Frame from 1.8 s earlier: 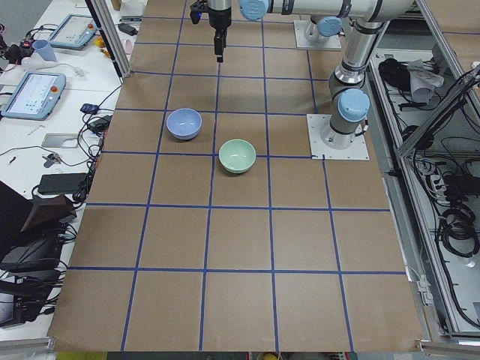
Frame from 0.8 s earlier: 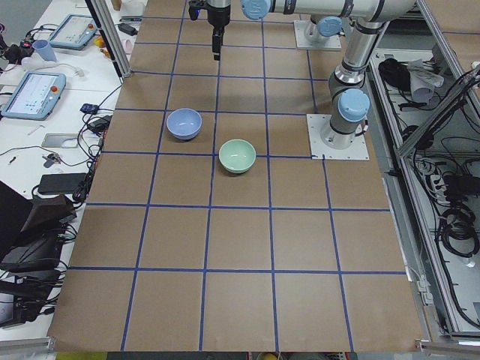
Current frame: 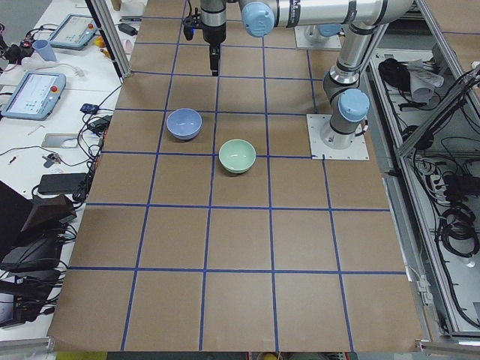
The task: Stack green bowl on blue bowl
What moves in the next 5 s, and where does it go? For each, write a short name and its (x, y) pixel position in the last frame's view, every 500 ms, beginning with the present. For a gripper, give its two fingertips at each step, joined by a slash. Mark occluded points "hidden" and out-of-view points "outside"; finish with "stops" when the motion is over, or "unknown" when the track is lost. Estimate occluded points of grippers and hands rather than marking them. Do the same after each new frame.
black robot gripper: (215, 76)/(215, 68) (220, 109)/(220, 100) (225, 142)/(225, 132) (229, 169)/(229, 159) (232, 179)/(232, 169) (234, 185)/(234, 175) (236, 184)/(236, 174) (237, 182)/(237, 173) (238, 181)/(238, 176) (235, 179)/(235, 175) (231, 177)/(231, 173)

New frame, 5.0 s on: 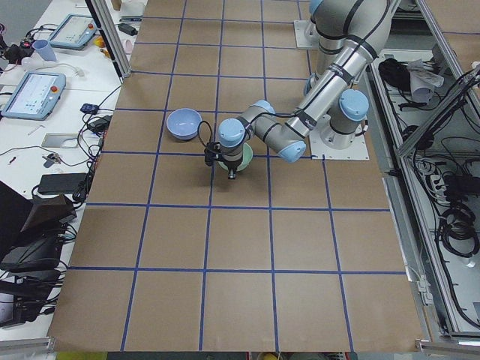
green bowl: (234, 154) (227, 146) (219, 137) (202, 122) (191, 115) (183, 113) (180, 112) (179, 112) (180, 116) (183, 121) (184, 121)
black robot gripper: (232, 178)/(232, 173) (224, 170)/(224, 165) (215, 162)/(215, 157) (200, 144)/(200, 140) (190, 137)/(190, 133) (182, 135)/(182, 130) (179, 134)/(179, 129) (179, 134)/(179, 129) (179, 135)/(179, 128) (180, 136)/(180, 128) (183, 127)/(183, 119)

